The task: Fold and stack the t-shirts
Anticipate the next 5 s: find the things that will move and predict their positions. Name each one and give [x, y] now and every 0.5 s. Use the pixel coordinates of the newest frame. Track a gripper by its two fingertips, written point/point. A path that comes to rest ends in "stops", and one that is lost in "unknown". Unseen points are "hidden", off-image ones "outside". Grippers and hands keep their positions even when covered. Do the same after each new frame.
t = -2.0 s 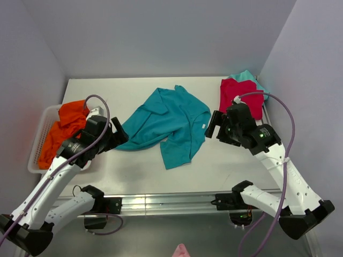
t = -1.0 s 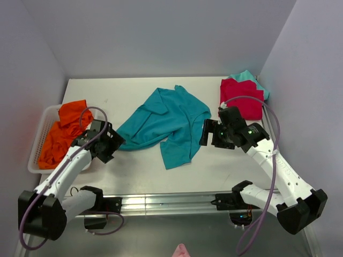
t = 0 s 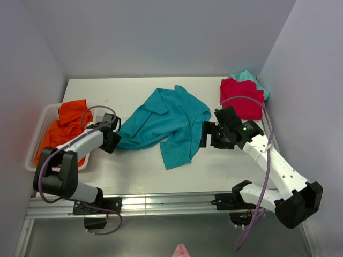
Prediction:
teal t-shirt: [168, 123] [168, 123] [168, 123] [168, 123] [168, 123] [168, 123] [166, 121] [161, 119] [168, 129] [178, 139] [160, 129]
robot's left gripper: [112, 150]/[117, 143] [115, 144]/[115, 144] [115, 137]/[115, 137] [115, 139]/[115, 139] [113, 143]/[113, 143] [113, 144]/[113, 144] [112, 141]/[112, 141] [98, 111]/[98, 111] [87, 103]/[87, 103] [70, 87]/[70, 87] [102, 63]/[102, 63]
robot's right gripper: [200, 146]/[218, 147] [201, 147]/[218, 149] [180, 165]/[196, 164] [171, 168]/[186, 170] [162, 166]/[177, 170] [163, 161]/[171, 164] [169, 161]/[169, 161] [186, 121]/[186, 121] [255, 116]/[255, 116] [302, 103]/[302, 103] [224, 68]/[224, 68]

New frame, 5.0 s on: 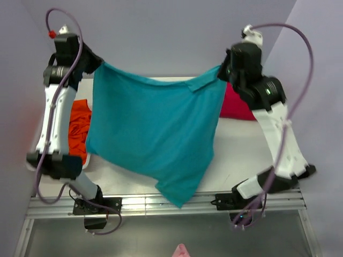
teal t-shirt: [158, 127] [173, 65] [166, 90] [162, 123] [159, 157] [159, 158] [162, 153] [174, 135] stops
robot's left gripper: [102, 59]/[102, 59] [89, 30]/[89, 30] [109, 137]/[109, 137] [109, 161]/[121, 149] [109, 147]/[118, 137] [111, 145]/[120, 136] [112, 143]/[120, 134] [112, 140]/[121, 131] [114, 137]/[122, 129] [123, 153]/[131, 146] [126, 151]/[133, 145]
robot's right gripper: [223, 65]/[223, 65] [239, 25]/[239, 25] [220, 132]/[220, 132] [212, 149]/[225, 156] [200, 132]/[200, 132] [163, 117]/[163, 117] [172, 114]/[172, 114] [188, 101]/[188, 101] [187, 101]/[187, 101] [189, 93]/[198, 99] [201, 76]/[210, 84]

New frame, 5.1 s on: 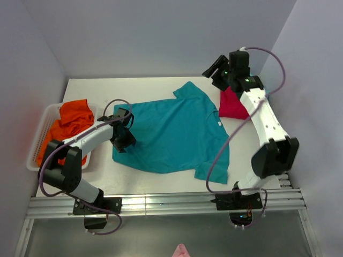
robot's left gripper: [126, 151]/[133, 146] [128, 153]/[134, 148] [129, 152]/[135, 149] [129, 154]/[133, 151] [131, 153]/[131, 153] [129, 149]/[129, 149] [127, 156]/[129, 155] [126, 159]/[131, 155] [130, 155]/[135, 152] [131, 155]/[135, 152] [130, 157]/[134, 155]
robot's right gripper: [204, 74]/[213, 82] [213, 99]/[223, 107] [216, 102]/[225, 109] [216, 103]/[225, 111] [215, 107]/[224, 114] [215, 110]/[224, 117] [216, 111]/[224, 117] [216, 113]/[224, 120] stops

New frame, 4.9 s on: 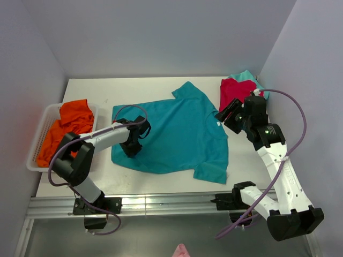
teal t-shirt: [174, 134] [174, 134] [174, 134] [172, 135] [171, 137] [171, 137] [171, 137] [169, 135] [165, 132] [164, 130] [166, 129]
robot's left gripper: [131, 156]/[134, 154] [131, 157]/[131, 157] [125, 159]/[125, 159] [124, 172]/[124, 172] [116, 194]/[130, 181] [133, 159]/[134, 158] [127, 127]/[127, 127] [120, 121]/[120, 121] [117, 114]/[117, 114] [118, 113]/[120, 111] [119, 114]/[124, 109]
robot's right gripper: [216, 115]/[224, 122] [216, 116]/[225, 123] [216, 117]/[225, 124] [215, 128]/[223, 133] [213, 132]/[221, 138] [209, 132]/[209, 132] [195, 107]/[195, 107] [189, 104]/[189, 104] [196, 104]/[196, 104] [201, 102]/[201, 102] [203, 98]/[203, 98]

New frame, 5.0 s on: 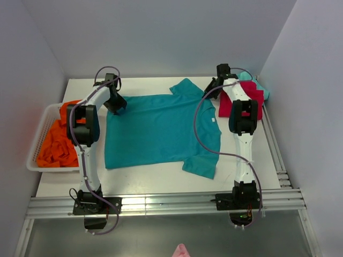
robot's left gripper: [119, 114]/[124, 109] [117, 112]/[124, 106] [109, 97]/[116, 91] [115, 145]/[121, 140] [122, 168]/[128, 163] [123, 165]/[128, 161] [118, 167]/[123, 162] [111, 171]/[117, 163] [108, 166]/[113, 158] [109, 160]/[113, 152] [109, 164]/[114, 156]
robot's right gripper: [203, 98]/[203, 98] [206, 93]/[211, 97] [214, 66]/[225, 76] [215, 140]/[227, 148] [212, 173]/[224, 179] [209, 174]/[218, 180] [213, 173]/[213, 173] stops

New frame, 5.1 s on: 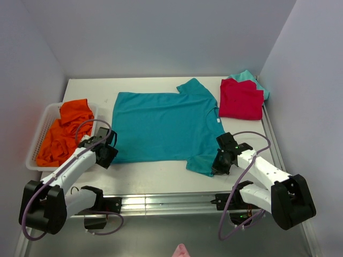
teal t-shirt: [169, 126] [169, 126] [169, 126] [169, 126] [168, 123] [168, 117] [168, 114] stops
robot's left gripper: [109, 164]/[114, 156] [109, 164]/[113, 157] [111, 162]/[112, 161] [112, 159]/[112, 159] [113, 146]/[113, 146] [111, 122]/[112, 121] [107, 118]/[117, 105] [104, 127]/[114, 114] [103, 134]/[112, 120] stops
robot's right gripper: [212, 173]/[212, 173] [212, 173]/[212, 173] [212, 173]/[212, 173] [212, 161]/[212, 161] [208, 145]/[208, 145] [201, 111]/[201, 111] [206, 112]/[218, 119] [202, 107]/[212, 113] [194, 118]/[200, 121] [194, 118]/[199, 120] [194, 117]/[196, 118]

